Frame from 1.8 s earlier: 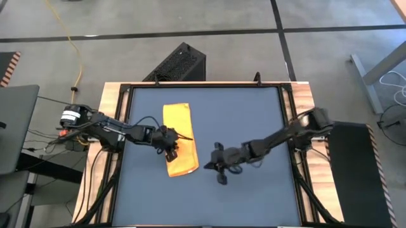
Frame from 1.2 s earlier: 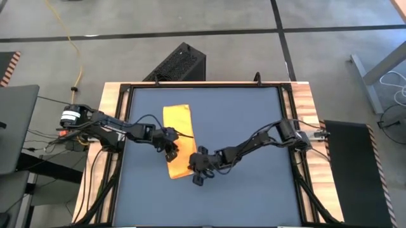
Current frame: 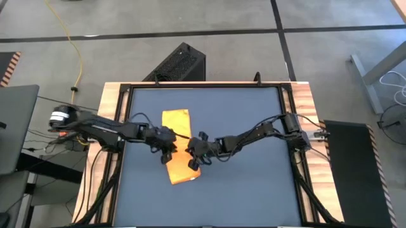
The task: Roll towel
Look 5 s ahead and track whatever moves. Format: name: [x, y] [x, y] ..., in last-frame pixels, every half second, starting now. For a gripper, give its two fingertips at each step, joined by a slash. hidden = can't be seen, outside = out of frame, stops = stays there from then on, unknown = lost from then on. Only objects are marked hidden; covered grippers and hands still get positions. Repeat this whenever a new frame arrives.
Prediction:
yellow towel: [180, 146] [180, 148] [181, 150] [182, 152] [183, 155] [183, 156] stops
robot's left gripper: [178, 148]/[178, 151] [164, 135]/[166, 137] [160, 138]/[161, 140] [159, 138]/[160, 140] [159, 138]/[160, 140] [159, 138]/[160, 140] [162, 139]/[164, 140] [171, 147]/[171, 150] [165, 189]/[163, 193] [173, 202]/[171, 206] [176, 196]/[172, 203]
robot's right gripper: [185, 151]/[185, 150] [187, 154]/[187, 154] [184, 156]/[185, 156] [187, 163]/[187, 163] [192, 170]/[192, 170] [188, 181]/[188, 180] [192, 188]/[192, 187] [188, 185]/[188, 184] [201, 198]/[200, 191] [202, 197]/[198, 189] [201, 197]/[197, 189]

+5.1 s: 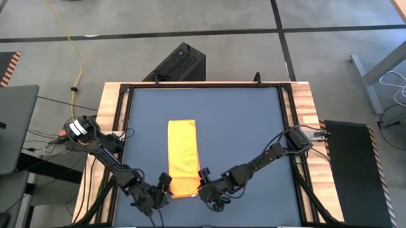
yellow towel: [184, 158] [184, 158] [184, 159] [183, 162] [183, 165] [184, 168] stops
robot's left gripper: [174, 195]/[170, 203] [175, 191]/[172, 200] [178, 195]/[175, 203] [176, 198]/[176, 198] [177, 210]/[177, 210] [178, 211]/[178, 211] [176, 201]/[176, 201] [178, 199]/[178, 199] [179, 204]/[178, 206] [183, 212]/[182, 214] [182, 208]/[182, 208]
robot's right gripper: [200, 197]/[197, 188] [199, 198]/[196, 191] [199, 196]/[198, 194] [201, 195]/[200, 195] [207, 201]/[207, 200] [211, 206]/[211, 205] [205, 204]/[205, 203] [200, 203]/[200, 203] [205, 203]/[205, 202] [203, 200]/[204, 199] [203, 200]/[204, 199]

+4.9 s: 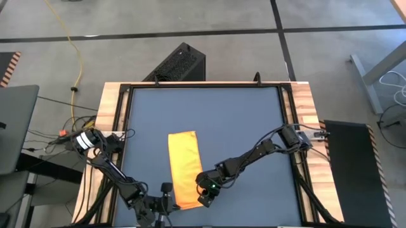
yellow towel: [187, 170] [187, 170] [187, 170] [187, 170] [187, 170] [187, 170] [187, 170] [187, 170] [190, 173] [193, 176] [192, 176]
robot's right gripper: [203, 200]/[204, 199] [203, 200]/[204, 199] [202, 200]/[204, 197] [204, 194]/[206, 189] [211, 203]/[207, 197] [205, 201]/[202, 196] [205, 203]/[201, 198] [204, 201]/[203, 199] [208, 210]/[208, 210] [207, 211]/[207, 210] [205, 208]/[205, 208]

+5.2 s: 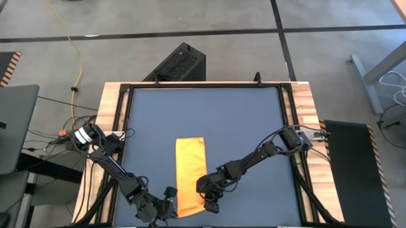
robot's left gripper: [179, 217]/[178, 218] [181, 219]/[181, 219] [180, 214]/[180, 214] [180, 214]/[180, 214] [180, 214]/[180, 214] [180, 214]/[180, 214] [179, 214]/[179, 214] [179, 214]/[179, 214] [179, 214]/[179, 214] [180, 211]/[180, 211] [179, 209]/[179, 209]
robot's right gripper: [205, 208]/[205, 207] [204, 208]/[204, 208] [204, 208]/[205, 207] [208, 213]/[208, 209] [210, 202]/[210, 197] [210, 211]/[209, 204] [207, 214]/[203, 203] [205, 211]/[203, 203] [205, 210]/[204, 206] [207, 214]/[207, 213] [204, 217]/[204, 217]

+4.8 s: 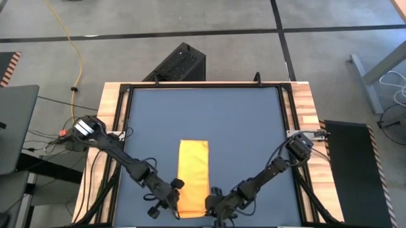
robot's left gripper: [178, 210]/[178, 210] [179, 209]/[179, 209] [175, 211]/[175, 211] [173, 212]/[168, 218] [178, 215]/[174, 220] [178, 214]/[175, 221] [178, 216]/[175, 223] [178, 216]/[176, 219] [177, 217]/[177, 217] [177, 214]/[177, 214] [177, 213]/[177, 213]

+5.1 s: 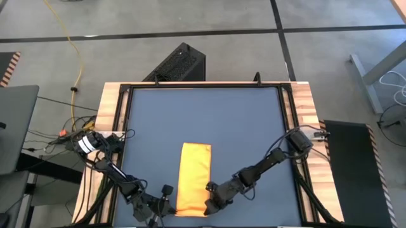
robot's left gripper: [177, 212]/[177, 212] [178, 213]/[178, 213] [175, 212]/[175, 212] [174, 212]/[174, 212] [174, 212]/[174, 212] [176, 211]/[176, 211] [176, 210]/[176, 210] [175, 208]/[175, 208] [175, 207]/[175, 207] [178, 203]/[178, 203] [178, 201]/[178, 201]
robot's right gripper: [206, 214]/[208, 213] [215, 216]/[216, 213] [207, 216]/[206, 211] [200, 220]/[199, 215] [201, 219]/[200, 213] [202, 222]/[200, 211] [203, 216]/[203, 211] [203, 213]/[203, 212] [205, 214]/[205, 211] [209, 206]/[209, 198] [208, 213]/[206, 205]

